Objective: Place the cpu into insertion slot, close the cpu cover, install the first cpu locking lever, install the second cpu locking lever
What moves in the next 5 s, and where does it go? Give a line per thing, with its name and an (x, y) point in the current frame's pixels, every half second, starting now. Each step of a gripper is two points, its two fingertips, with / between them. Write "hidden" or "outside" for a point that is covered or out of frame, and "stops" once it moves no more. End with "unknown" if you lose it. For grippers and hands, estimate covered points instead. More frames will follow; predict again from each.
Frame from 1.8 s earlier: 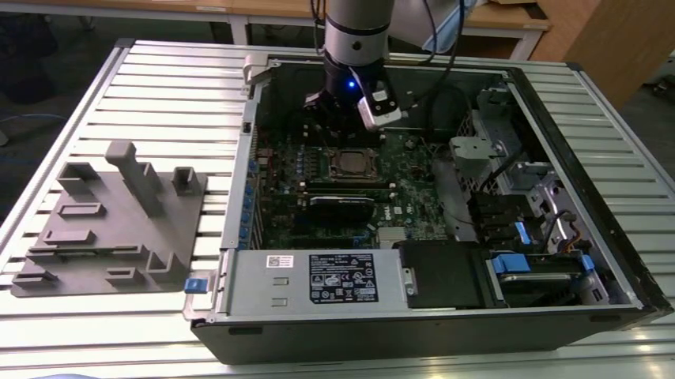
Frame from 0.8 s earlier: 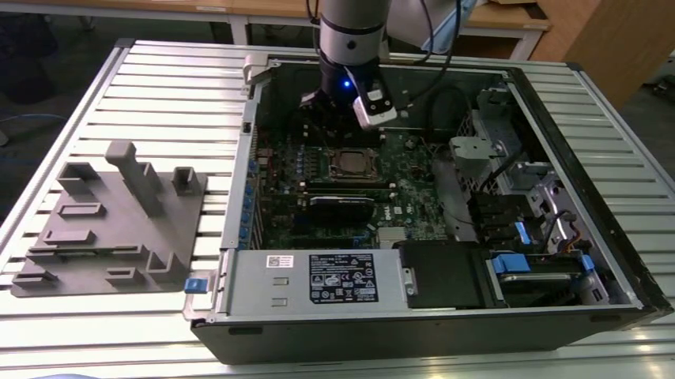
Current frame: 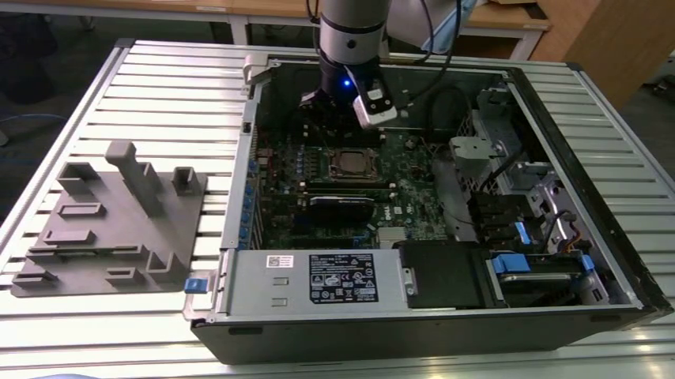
gripper: (341, 152)/(341, 152) (341, 152)/(341, 152) (339, 152)/(338, 152) (335, 152)/(335, 152) (334, 152)/(334, 152) (333, 152)/(333, 152) (330, 152)/(330, 152) (330, 152)/(330, 152) (330, 152)/(330, 152) (327, 152)/(327, 152) (324, 152)/(324, 152)

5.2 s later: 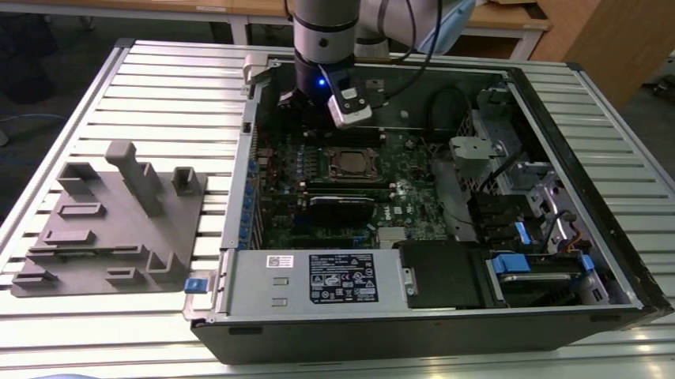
gripper: (323, 152)/(323, 152) (320, 152)/(320, 152) (319, 150)/(319, 150) (319, 146)/(318, 146) (318, 146)/(318, 146) (317, 146)/(317, 146) (314, 145)/(314, 145) (313, 144)/(313, 144) stops

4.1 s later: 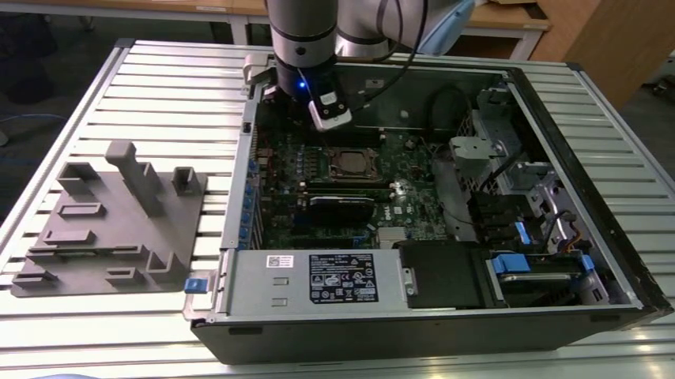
thin metal cpu locking lever: (319, 135) (321, 134) (324, 134) (327, 133) (330, 133) (335, 134) (340, 136) (346, 138) stops
gripper: (310, 141)/(310, 141) (310, 139)/(310, 139) (314, 139)/(314, 139) (320, 139)/(320, 139) (328, 139)/(327, 139) (330, 139)/(330, 139) (330, 140)/(330, 140) (331, 143)/(330, 143) (333, 143)/(333, 143) (337, 143)/(337, 143) (340, 146)/(339, 146)

